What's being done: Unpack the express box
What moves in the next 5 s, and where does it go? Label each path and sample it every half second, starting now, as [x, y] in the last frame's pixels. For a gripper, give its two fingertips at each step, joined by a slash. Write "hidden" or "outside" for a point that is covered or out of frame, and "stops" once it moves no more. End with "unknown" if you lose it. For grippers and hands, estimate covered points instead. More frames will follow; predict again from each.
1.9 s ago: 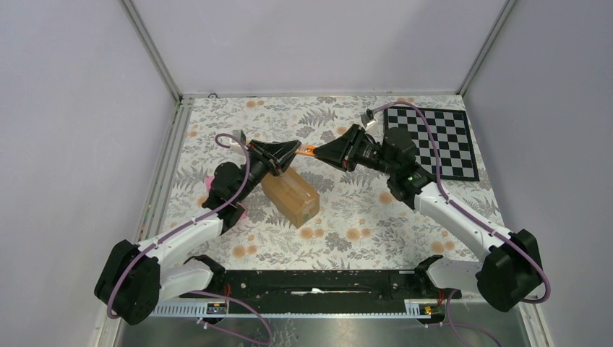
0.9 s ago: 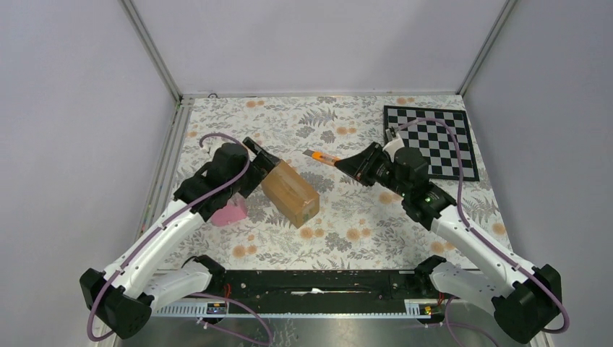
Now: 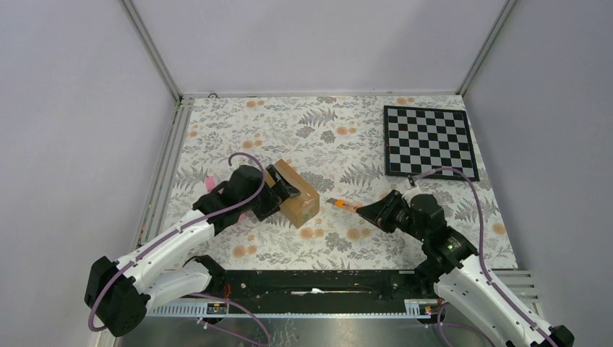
robot's left gripper: [279, 207]/[298, 191] [286, 208]/[303, 189] [292, 208]/[307, 188] stops

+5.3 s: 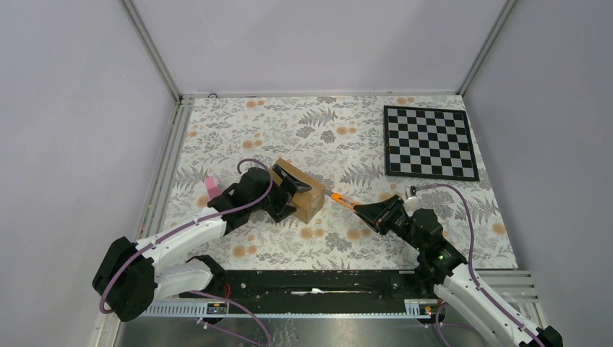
robot's left gripper: [296, 208]/[310, 187] [296, 208]/[310, 187] [296, 208]/[310, 187] [296, 209]/[310, 188] [296, 210]/[311, 189] [298, 209]/[312, 190] [299, 208]/[310, 193] [299, 208]/[311, 193] [298, 209]/[312, 192] [290, 203]/[309, 185] [297, 188]/[318, 169]

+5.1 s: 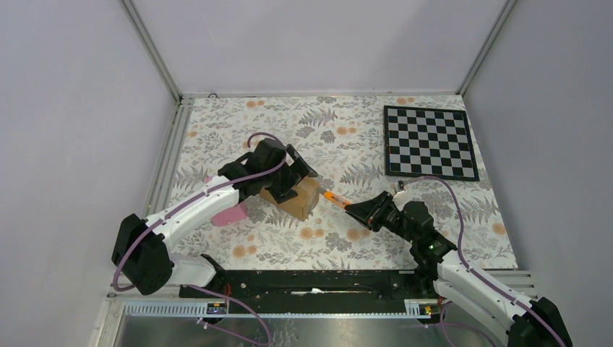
orange utility knife: [340, 202] [340, 202] [340, 200] [338, 200] [334, 200] [329, 204] [324, 206] [319, 211] [318, 213] stops
robot's left gripper: [296, 193]/[316, 174] [296, 192]/[311, 171] [297, 188]/[308, 166] [297, 187]/[307, 166] [298, 185]/[308, 165] [293, 187]/[304, 167] [289, 188]/[302, 168] [285, 189]/[301, 171] [271, 188]/[291, 170] [265, 189]/[288, 173] [265, 186]/[291, 174]
robot's right gripper: [345, 208]/[346, 210] [345, 207]/[346, 209] [344, 206]/[345, 208] [343, 204]/[344, 206] [334, 209]/[335, 211] [329, 213]/[330, 215] [325, 215]/[326, 217] [321, 219]/[322, 221] [321, 224]/[322, 225] stops

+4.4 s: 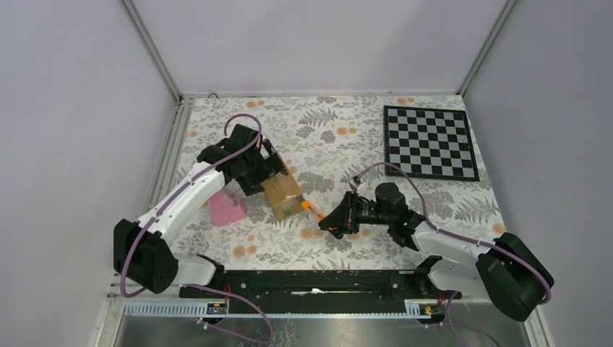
brown cardboard box: [281, 187] [280, 186] [280, 185] [280, 184] [280, 182] [282, 178] stops
orange utility knife: [316, 214] [315, 214] [314, 215] [313, 214] [313, 213] [314, 211] [313, 208] [314, 208] [319, 211] [308, 191] [306, 186]
robot's left gripper: [263, 189]/[287, 173] [266, 186]/[292, 174] [258, 188]/[286, 179] [264, 189]/[291, 179] [267, 187]/[294, 178] [271, 191]/[295, 179] [280, 198]/[301, 181] [280, 198]/[302, 181] [278, 194]/[299, 176] [289, 172]/[303, 158] [301, 170]/[304, 164]
robot's right gripper: [319, 224]/[320, 226] [318, 225]/[319, 226] [317, 225]/[318, 227] [316, 225]/[318, 227] [316, 225]/[317, 226] [315, 225]/[316, 227] [312, 217]/[313, 219] [311, 218]/[312, 220] [317, 220]/[318, 222] [307, 201]/[308, 202] [303, 193]/[304, 195]

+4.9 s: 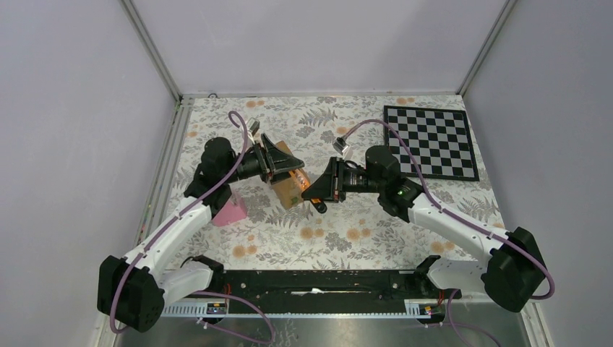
orange utility knife: [306, 187] [306, 177] [306, 167] [307, 159] [308, 151] [306, 155] [303, 163] [299, 164] [294, 164] [294, 166] hidden
robot's left gripper: [301, 169]/[304, 162] [298, 165]/[298, 163] [287, 154]/[287, 152] [290, 155]/[289, 152] [276, 175]/[283, 156] [262, 186]/[276, 171] [272, 183]/[279, 174] [274, 181]/[278, 175] stops
robot's right gripper: [302, 195]/[303, 196] [299, 177]/[305, 184] [299, 169]/[304, 175] [295, 169]/[297, 171] [308, 160]/[311, 161] [306, 164]/[310, 163] [303, 168]/[308, 167] [296, 169]/[300, 167] [295, 170]/[299, 167] [296, 172]/[301, 170] [300, 177]/[304, 174]

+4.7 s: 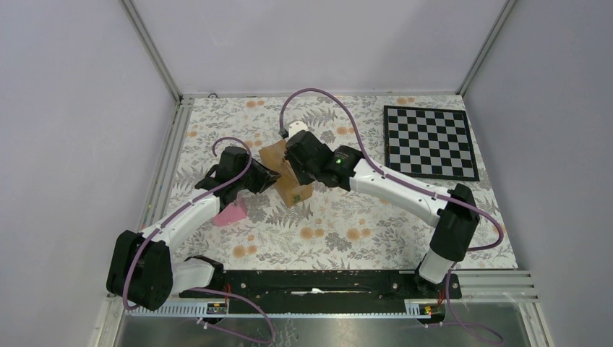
orange utility knife: [294, 167] hidden hidden hidden hidden [303, 178] [306, 185] [308, 192] [309, 195] [306, 193] [308, 186]
robot's left gripper: [276, 179]/[278, 176] [276, 179]/[278, 176] [276, 179]/[278, 176] [275, 182]/[279, 175] [261, 167]/[275, 152] [292, 158]/[297, 166] [310, 187]/[308, 194] [310, 191]/[308, 194] [310, 191]/[309, 194] [307, 188]/[306, 190] [307, 175]/[306, 177]
robot's right gripper: [298, 174]/[302, 172] [300, 177]/[305, 175] [303, 184]/[306, 181] [303, 183]/[307, 180] [306, 176]/[310, 173] [311, 193]/[314, 191] [317, 201]/[319, 198] [316, 201]/[318, 198] [305, 182]/[313, 177] [307, 183]/[310, 181] [309, 171]/[313, 170]

